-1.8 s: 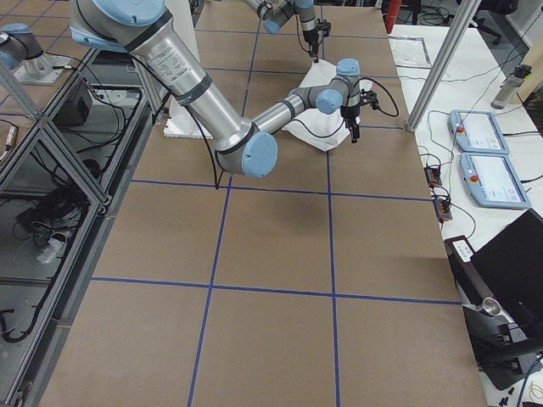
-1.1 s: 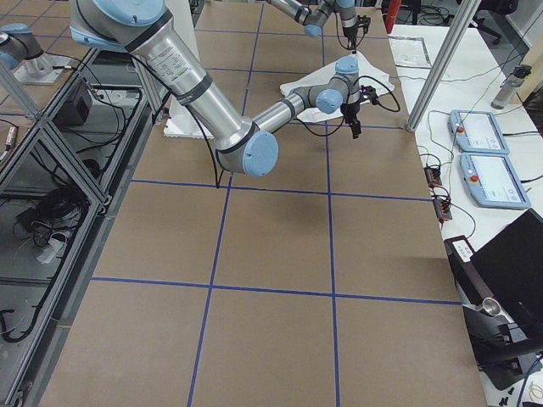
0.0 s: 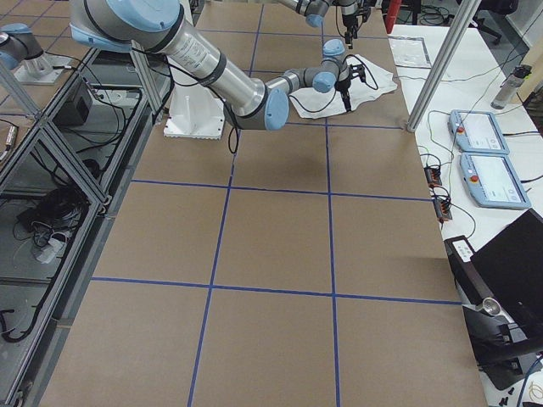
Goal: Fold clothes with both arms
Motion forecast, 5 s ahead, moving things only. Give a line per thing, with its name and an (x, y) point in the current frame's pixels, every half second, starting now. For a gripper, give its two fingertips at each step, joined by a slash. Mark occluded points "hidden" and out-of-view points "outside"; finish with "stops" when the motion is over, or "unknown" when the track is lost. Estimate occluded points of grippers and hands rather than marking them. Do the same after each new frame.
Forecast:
white shirt: (343, 88) (343, 88) (343, 88) (343, 88) (343, 88) (343, 88) (341, 90) (339, 94) (335, 99) (328, 107) (322, 110)
robot's right gripper: (346, 98)/(349, 111) (340, 99)/(344, 111) (339, 105)/(341, 114) (337, 107)/(340, 115) (338, 109)/(340, 114) (338, 111)/(339, 113) (338, 110)/(338, 110) (338, 106)/(338, 107) (329, 118)/(329, 119) (303, 117)/(303, 117) (287, 120)/(287, 120)

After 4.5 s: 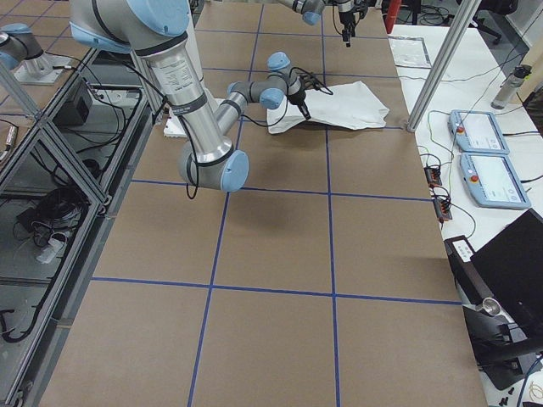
white shirt: (327, 107) (322, 110) (316, 113) (311, 116) stops
robot's right gripper: (302, 117)/(302, 117) (287, 120)/(287, 120) (290, 118)/(292, 124) (299, 103)/(304, 115) (294, 111)/(298, 120) (288, 115)/(292, 123) (285, 118)/(289, 124) (285, 120)/(287, 123) (287, 123)/(287, 123) (283, 137)/(283, 137) (284, 133)/(286, 138)

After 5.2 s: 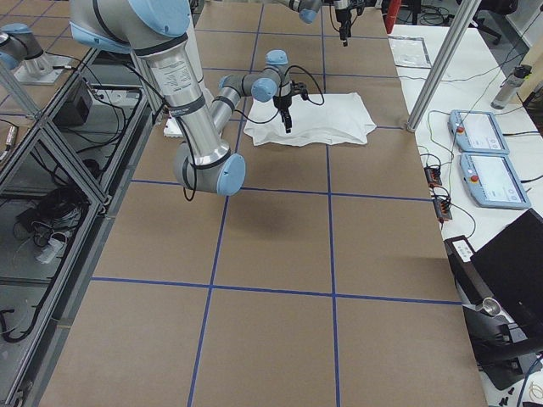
robot's left gripper: (349, 39)/(345, 47) (322, 49)/(319, 54) (284, 73)/(284, 77) (267, 88)/(268, 92) (263, 93)/(264, 98) (262, 97)/(263, 100) stops
robot's right gripper: (285, 126)/(288, 134) (283, 118)/(284, 135) (281, 119)/(281, 136) (281, 118)/(281, 136) (281, 119)/(281, 136) (281, 119)/(281, 137) (279, 120)/(276, 137) (269, 120)/(258, 133) (260, 125)/(247, 136) stops

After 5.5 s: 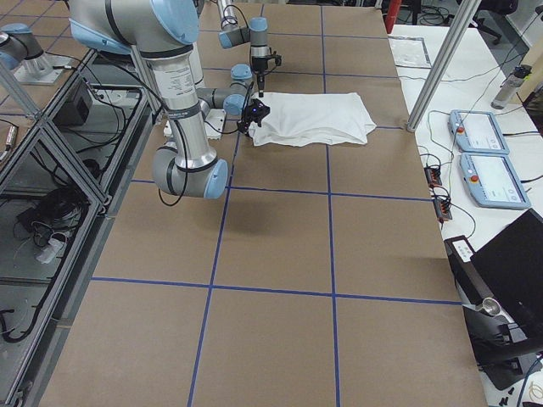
white shirt: (309, 120) (309, 120) (309, 119) (310, 119) (300, 116) (290, 114) (290, 114) (297, 114) (303, 114) stops
robot's left gripper: (262, 98)/(262, 98) (262, 98)/(262, 98) (262, 98)/(262, 98) (261, 97)/(261, 98) (252, 86)/(252, 86) (244, 68)/(244, 68) (267, 67)/(267, 67) (296, 73)/(296, 73) (313, 84)/(313, 84) (322, 86)/(322, 87) (325, 77)/(324, 84)
robot's right gripper: (259, 127)/(248, 136) (257, 128)/(249, 134) (255, 128)/(252, 130) (254, 127)/(253, 128) (246, 114)/(246, 114) (239, 97)/(239, 97) (263, 94)/(262, 94) (289, 96)/(289, 96) (313, 104)/(313, 105) (322, 110)/(322, 111) (326, 105)/(322, 113)

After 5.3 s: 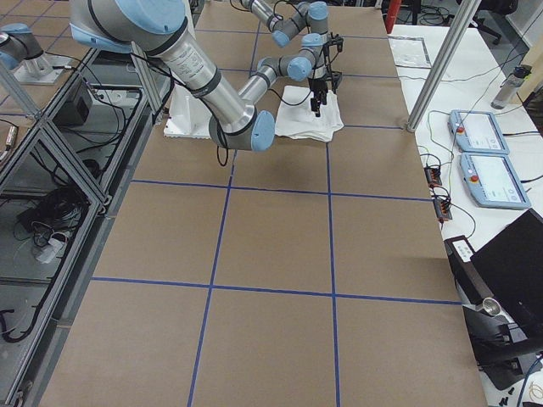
robot's left gripper: (324, 75)/(323, 83) (323, 77)/(322, 86) (321, 79)/(319, 88) (315, 87)/(314, 97) (324, 90)/(324, 101) (343, 83)/(344, 93) (346, 74)/(347, 84) (343, 42)/(340, 53) (336, 11)/(330, 21) outside outside
robot's right gripper: (324, 106)/(318, 117) (326, 110)/(321, 122) (325, 119)/(322, 129) (337, 112)/(335, 124) (340, 109)/(338, 120) (340, 109)/(338, 121) (340, 113)/(339, 126) (343, 128)/(348, 143) (341, 164)/(352, 182) (319, 211)/(332, 234) (281, 244)/(289, 272)

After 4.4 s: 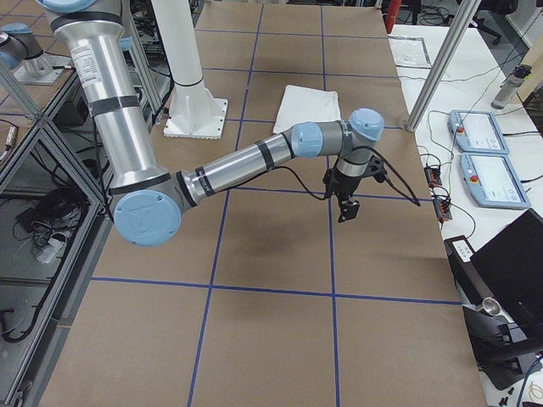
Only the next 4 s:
robot's left gripper: outside/(322, 1) outside outside outside stops
robot's right gripper: (327, 200)/(340, 222) (290, 238)/(299, 265) (264, 255)/(270, 284) stops

